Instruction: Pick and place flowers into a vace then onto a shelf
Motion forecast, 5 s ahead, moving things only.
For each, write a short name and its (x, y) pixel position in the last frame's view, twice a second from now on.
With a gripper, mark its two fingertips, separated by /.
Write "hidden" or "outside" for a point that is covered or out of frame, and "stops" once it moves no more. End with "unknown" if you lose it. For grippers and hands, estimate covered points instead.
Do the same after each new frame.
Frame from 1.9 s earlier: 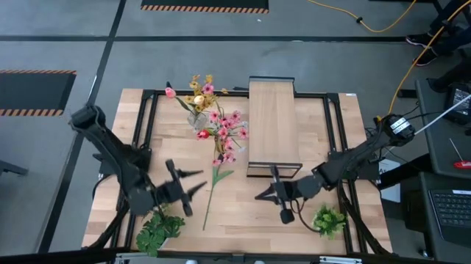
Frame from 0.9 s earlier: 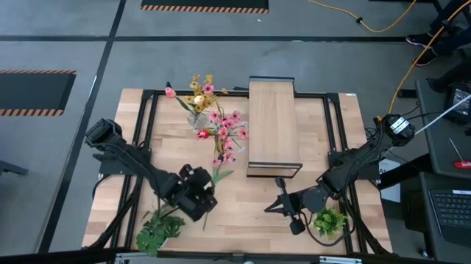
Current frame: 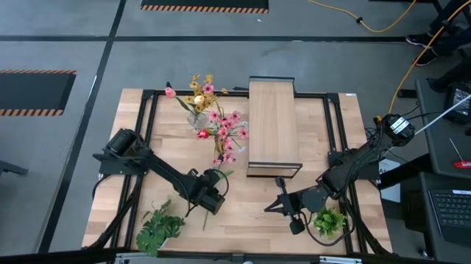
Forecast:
black tulip: (213, 185) (214, 187) (214, 188) (211, 188) (209, 187) (206, 178) (196, 161) (181, 148) (172, 135) (171, 124) (175, 114)
robot's left gripper: (209, 183)/(214, 188) (209, 186)/(213, 189) (209, 192)/(210, 192) (209, 195)/(209, 195) (209, 188)/(209, 189) (209, 179)/(209, 179) (200, 156)/(200, 156) (191, 142)/(191, 142) (180, 125)/(181, 125) (180, 115)/(180, 115) (184, 104)/(185, 104)
robot's right gripper: (265, 211)/(265, 211) (265, 211)/(265, 211) (265, 211)/(265, 211) (265, 211)/(265, 211) (265, 212)/(265, 211) (264, 212)/(264, 212) (264, 212)/(264, 212) (263, 209)/(263, 209) (254, 191)/(254, 191) (250, 187)/(250, 187) (246, 175)/(246, 175)

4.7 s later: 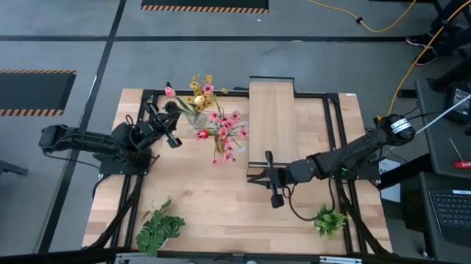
black tulip: (171, 120) (178, 111) (184, 102) (190, 101) (195, 102) (197, 105) stops
robot's left gripper: (181, 110)/(182, 110) (186, 102)/(186, 102) (188, 97)/(188, 97) (194, 99)/(194, 99) (197, 102)/(198, 103) (196, 102)/(200, 106) (193, 103)/(199, 110) (190, 108)/(196, 116) (193, 118)/(198, 127) (196, 135)/(199, 145) (205, 150)/(208, 159)
robot's right gripper: (248, 182)/(248, 181) (246, 175)/(246, 175) (246, 175)/(246, 175) (246, 175)/(246, 175) (246, 175)/(246, 175) (246, 175)/(246, 175) (246, 175)/(246, 175) (246, 175)/(246, 175) (248, 177)/(248, 177) (254, 193)/(254, 193) (258, 201)/(257, 201)

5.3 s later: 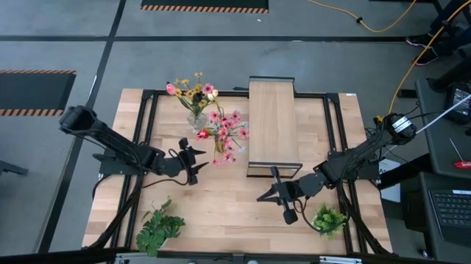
robot's left gripper: (206, 153)/(209, 162) (210, 152)/(213, 161) (209, 148)/(213, 156) (212, 159)/(213, 160) (215, 155)/(217, 161) (213, 148)/(218, 159) (213, 145)/(218, 156) (215, 144)/(220, 154) (220, 142)/(224, 152) (225, 143)/(229, 153) (229, 142)/(232, 153)

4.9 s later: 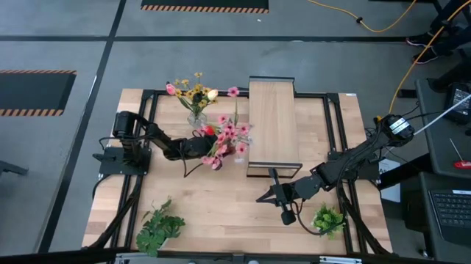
red vase with pink flowers: (226, 140) (227, 139) (219, 141) (210, 144) (204, 147) (206, 150) (208, 153) (206, 154) (204, 152) (203, 145) (204, 148)
robot's left gripper: (229, 141)/(232, 152) (230, 143)/(232, 152) (225, 147)/(227, 156) (222, 150)/(223, 159) (218, 150)/(219, 160) (220, 154)/(220, 165) (221, 154)/(222, 165) (221, 154)/(222, 165) (222, 153)/(223, 165) stops
robot's right gripper: (257, 202)/(257, 202) (257, 202)/(257, 202) (257, 202)/(257, 202) (257, 202)/(257, 202) (256, 201)/(256, 201) (251, 192)/(250, 190) (248, 190)/(246, 176) (243, 176)/(243, 158) (242, 170)/(242, 153) (231, 164)/(233, 146) (222, 160)/(225, 144)

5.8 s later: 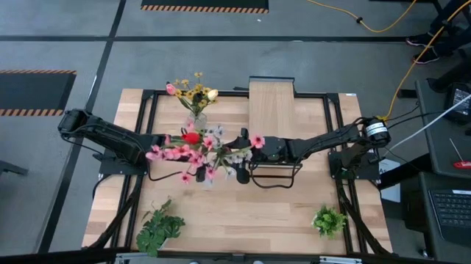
red vase with pink flowers: (205, 153) (205, 150) (219, 149) (251, 137) (268, 105) (274, 75) (275, 64) (273, 62) stops
robot's left gripper: (225, 152)/(224, 164) (223, 153)/(222, 167) (209, 149)/(207, 161) (207, 153)/(207, 154) stops
robot's right gripper: (219, 160)/(221, 147) (221, 160)/(222, 147) (228, 156)/(229, 143) (249, 143)/(251, 129) (257, 119)/(260, 108) (265, 101)/(269, 91) (267, 92)/(271, 83) (269, 88)/(273, 80) (266, 89)/(271, 81) (266, 91)/(272, 81) (270, 94)/(275, 84)

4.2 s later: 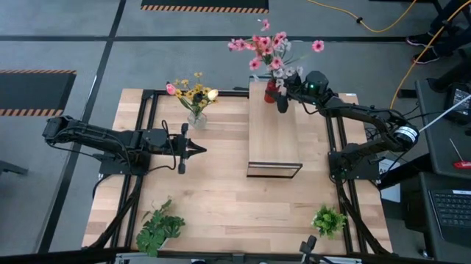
robot's left gripper: (207, 150)/(207, 150) (207, 150)/(207, 151) (207, 150)/(207, 151) (207, 151)/(207, 151) (207, 151)/(207, 151) (207, 148)/(207, 151) (205, 137)/(206, 150) (201, 129)/(205, 143) (192, 123)/(200, 134) (190, 118)/(198, 128) (190, 116)/(198, 125)
robot's right gripper: (266, 91)/(271, 81) (266, 92)/(272, 82) (272, 94)/(278, 83) (279, 92)/(287, 81) (280, 105)/(284, 96) (272, 124)/(272, 124) (272, 139)/(272, 139) (265, 145)/(265, 144) (261, 151)/(262, 151) (262, 151)/(262, 151) (261, 148)/(261, 148)

